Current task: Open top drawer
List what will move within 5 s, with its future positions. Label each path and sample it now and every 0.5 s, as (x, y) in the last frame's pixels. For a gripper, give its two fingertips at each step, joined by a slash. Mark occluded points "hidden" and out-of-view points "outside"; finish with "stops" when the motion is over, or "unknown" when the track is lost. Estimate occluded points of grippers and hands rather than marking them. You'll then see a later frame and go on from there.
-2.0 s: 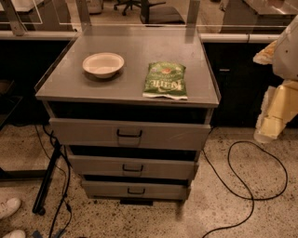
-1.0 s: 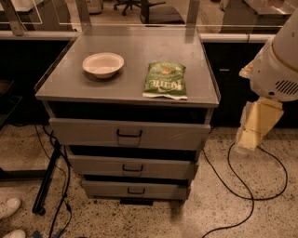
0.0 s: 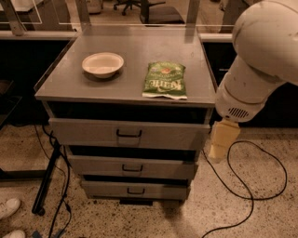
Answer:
robot gripper with yellow fingers: (214, 161)/(219, 96) (200, 175)/(206, 112) (190, 182)/(197, 122) (182, 186)/(190, 128) (173, 185)/(182, 130) (164, 181)/(175, 129) (156, 178)/(167, 129) (153, 172)/(164, 124) (155, 168)/(166, 120) (156, 168)/(167, 119) (154, 169)/(165, 122)

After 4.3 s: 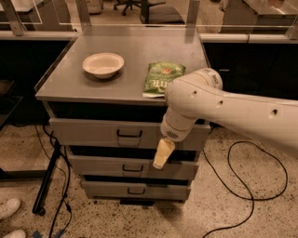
gray drawer with black handle: (130, 127) (130, 128) (130, 129) (129, 131) (129, 137) (128, 142) (128, 145) stops
robot gripper with yellow fingers: (157, 167)/(168, 118) (155, 169)/(165, 121) (152, 170)/(163, 123) (154, 175)/(164, 128) (164, 187)/(173, 136) (173, 199)/(182, 145) (177, 205)/(186, 149) (172, 193)/(182, 138) (170, 190)/(180, 136) (170, 191)/(179, 139) (172, 197)/(179, 146)

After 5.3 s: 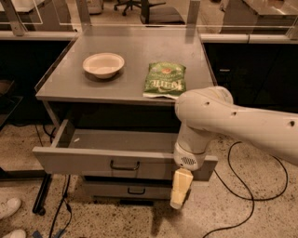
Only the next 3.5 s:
gray drawer with black handle: (127, 148) (126, 154) (126, 156) (125, 156) (125, 157) (125, 157) (125, 157) (125, 160)
robot gripper with yellow fingers: (175, 207)/(182, 154) (191, 228)/(198, 165) (193, 229)/(200, 163) (188, 219)/(196, 153) (180, 213)/(187, 150) (170, 209)/(177, 151) (171, 213)/(176, 157) (182, 227)/(186, 170)

